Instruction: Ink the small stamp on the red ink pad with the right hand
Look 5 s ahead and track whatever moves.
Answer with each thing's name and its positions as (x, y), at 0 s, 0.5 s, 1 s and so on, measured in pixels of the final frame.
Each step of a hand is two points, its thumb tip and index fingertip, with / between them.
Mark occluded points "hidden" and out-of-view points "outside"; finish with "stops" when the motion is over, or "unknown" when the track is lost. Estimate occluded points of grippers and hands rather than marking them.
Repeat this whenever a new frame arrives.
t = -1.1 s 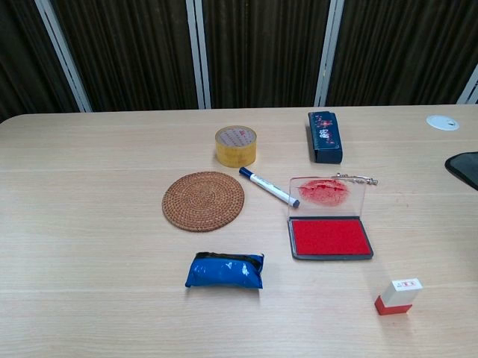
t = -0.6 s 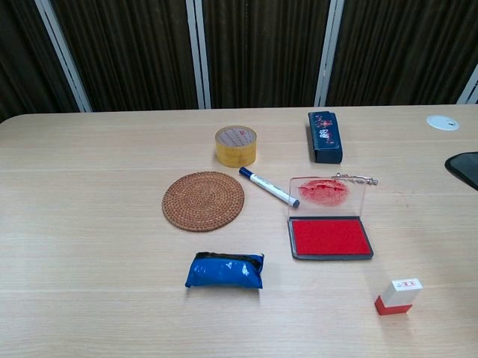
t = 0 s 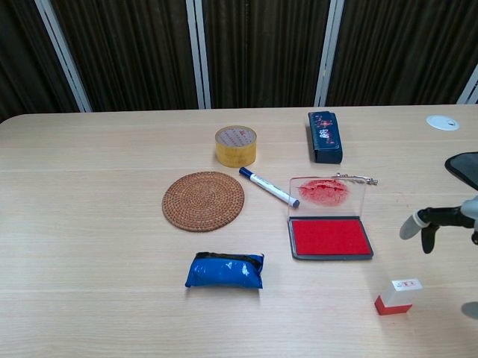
small white stamp with red base: (398, 297) (398, 297) (398, 297) (398, 297) (395, 281) (371, 244) (338, 210) (343, 218) (340, 227) (342, 228) (348, 225)
right robot hand: (464, 309)/(403, 236) (425, 301)/(387, 255) (414, 301)/(387, 270) (405, 300)/(388, 281) (397, 281)/(385, 267) (374, 244)/(362, 231) (340, 210)/(330, 198) (345, 217)/(335, 206) (341, 226)/(332, 216) (342, 228)/(333, 218) (349, 224)/(339, 214)

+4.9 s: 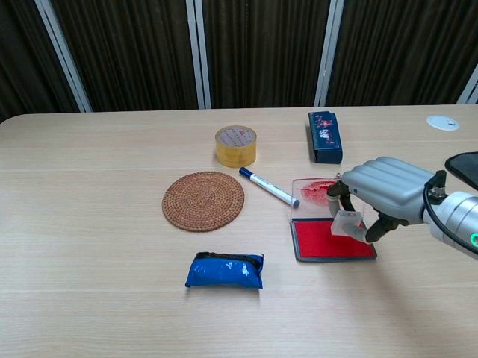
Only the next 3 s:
small white stamp with red base: (344, 227) (369, 210) (398, 232) (407, 239) stops
right robot hand: (345, 227)/(336, 216) (372, 210)/(361, 198) (401, 232)/(390, 221) (409, 238)/(397, 227) (417, 249)/(396, 224) (421, 251)/(393, 216) outside

